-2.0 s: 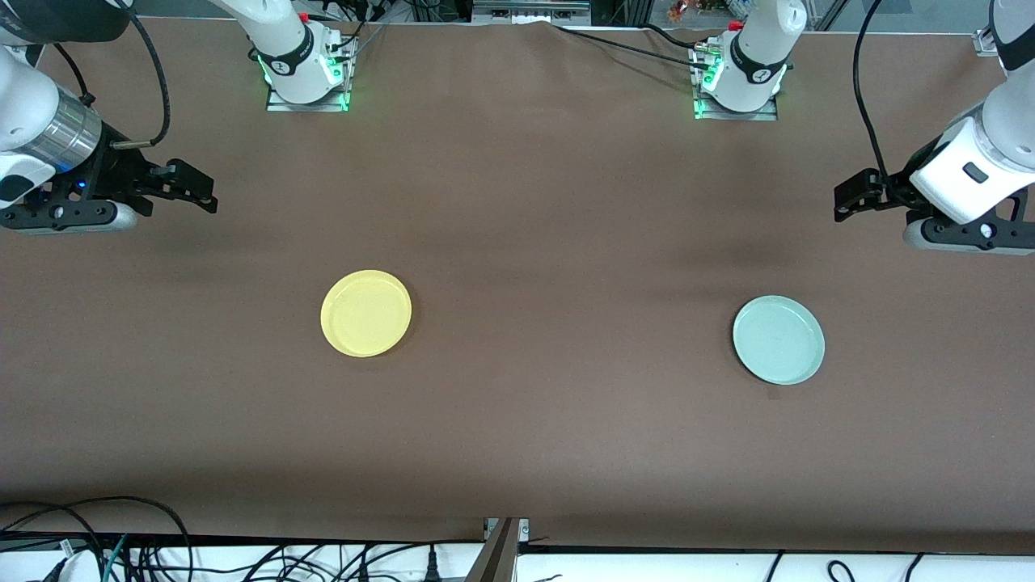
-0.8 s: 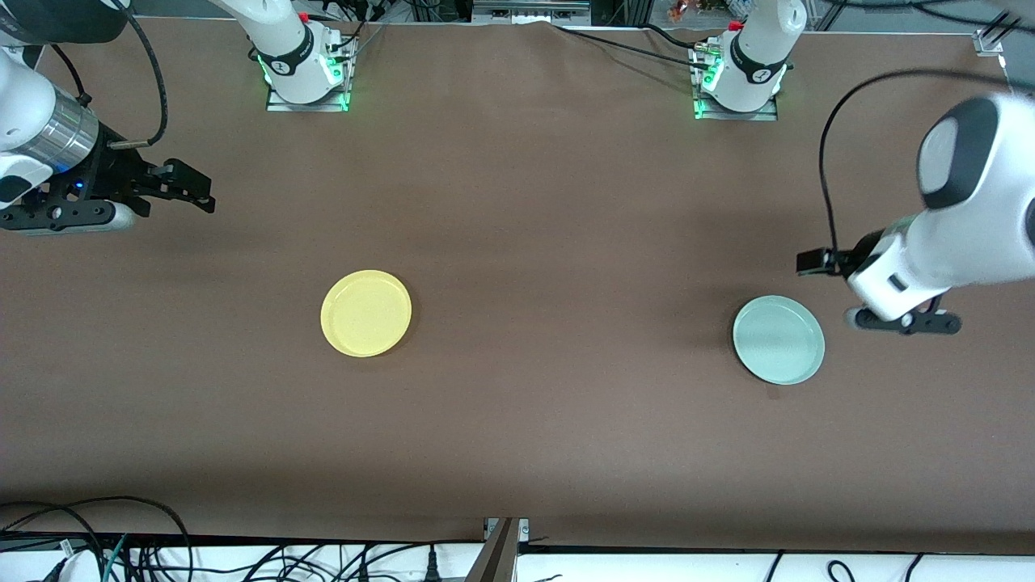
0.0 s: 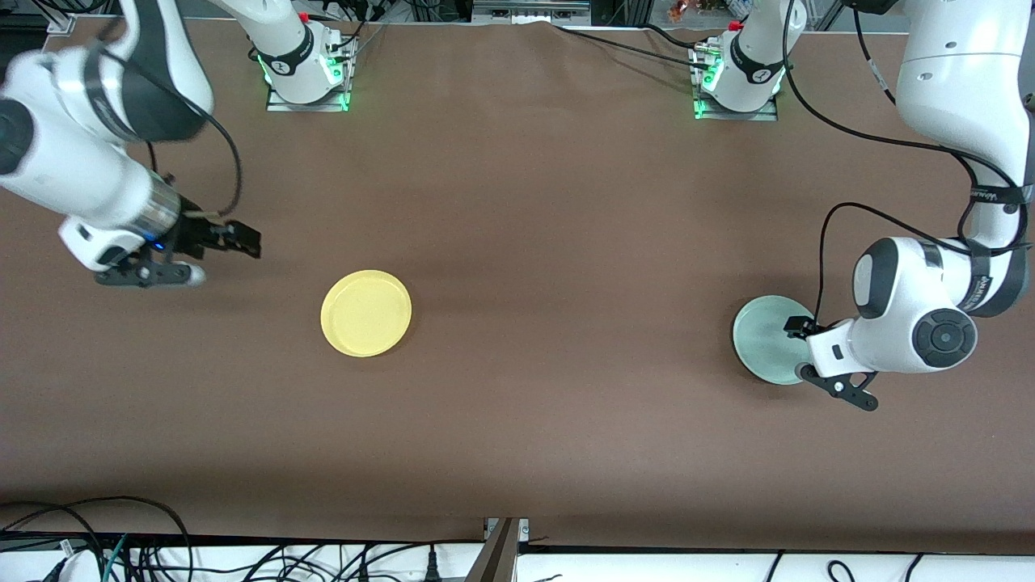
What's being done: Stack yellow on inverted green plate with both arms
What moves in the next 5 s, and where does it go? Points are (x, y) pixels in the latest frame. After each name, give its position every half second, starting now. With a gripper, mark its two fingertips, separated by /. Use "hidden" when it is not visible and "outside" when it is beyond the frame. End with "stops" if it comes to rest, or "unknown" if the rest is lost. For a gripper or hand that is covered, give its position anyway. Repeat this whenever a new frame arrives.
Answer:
yellow plate: (365, 314) (365, 314) (365, 314) (365, 314) (365, 314) (365, 315) (359, 318) (324, 318) (287, 315) stops
pale green plate: (778, 339) (778, 339) (776, 339) (775, 338) (772, 331) (757, 319) (700, 296) (637, 272) (608, 261) (580, 262) (564, 265)
robot's left gripper: (790, 333)/(833, 355) (785, 335)/(824, 359) (789, 340)/(827, 365) (794, 349)/(815, 363) (806, 357)/(809, 359) (801, 346)/(802, 348) (716, 314)/(717, 315) (644, 271)/(645, 271) (609, 256)/(609, 256) (554, 264)/(557, 265) (520, 261)/(544, 271)
robot's right gripper: (205, 257)/(257, 256) (283, 311)/(328, 309) (305, 320)/(336, 320) (315, 319)/(335, 319) (318, 319)/(332, 319) (324, 320)/(326, 320) (323, 322)/(324, 322) (281, 326)/(282, 326) (232, 325)/(233, 324) stops

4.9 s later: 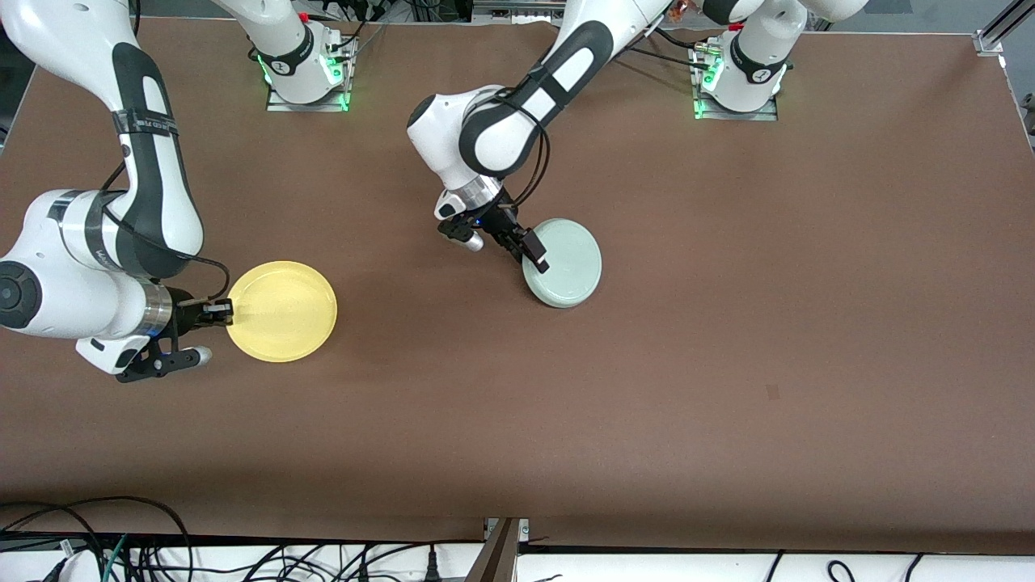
yellow plate: (281, 310) (283, 310) (291, 309) (349, 310) (411, 302) (473, 285) (536, 268) (571, 259) stops
robot's left gripper: (524, 260)/(545, 269) (503, 278)/(540, 290) (582, 305)/(634, 307) (745, 299)/(807, 300) (866, 213)/(937, 221) (885, 192)/(955, 196) (868, 201)/(936, 204) (849, 201)/(917, 202) (838, 200)/(905, 202) stops
robot's right gripper: (228, 322)/(228, 322) (229, 321)/(230, 321) (239, 321)/(240, 321) (277, 317)/(278, 317) (399, 293)/(400, 294) (497, 254)/(498, 254) (526, 242)/(527, 242) (536, 237)/(537, 238) (536, 239)/(538, 240) (518, 237)/(547, 249) (440, 247)/(484, 265)

